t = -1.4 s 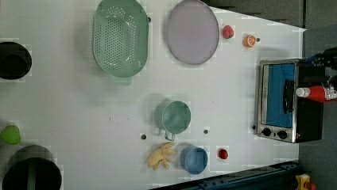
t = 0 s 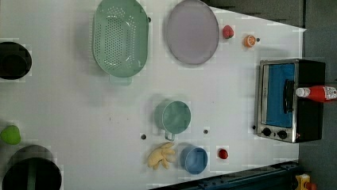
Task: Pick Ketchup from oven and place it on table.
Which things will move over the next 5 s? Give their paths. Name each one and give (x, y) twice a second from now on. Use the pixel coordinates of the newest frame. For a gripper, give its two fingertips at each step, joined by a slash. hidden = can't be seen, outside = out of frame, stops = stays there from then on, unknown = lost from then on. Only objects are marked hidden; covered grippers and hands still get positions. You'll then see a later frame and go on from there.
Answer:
red ketchup bottle: (320, 94) (320, 94) (320, 94) (320, 95) (322, 92) (326, 82) (330, 71) (318, 67) (277, 78) (251, 89) (232, 102)
robot gripper: outside outside (334, 82)/(329, 107) (329, 83)/(326, 107) (325, 83)/(324, 107) outside outside outside (266, 63)/(289, 82) (242, 76)/(261, 91) (225, 92)/(242, 104)

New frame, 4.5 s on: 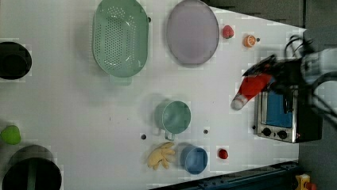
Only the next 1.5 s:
red ketchup bottle: (252, 89) (233, 102) (222, 103) (215, 104)
robot gripper: (243, 75)/(262, 91) (226, 92)/(242, 104) (220, 90)/(235, 105) (216, 89)/(230, 105)

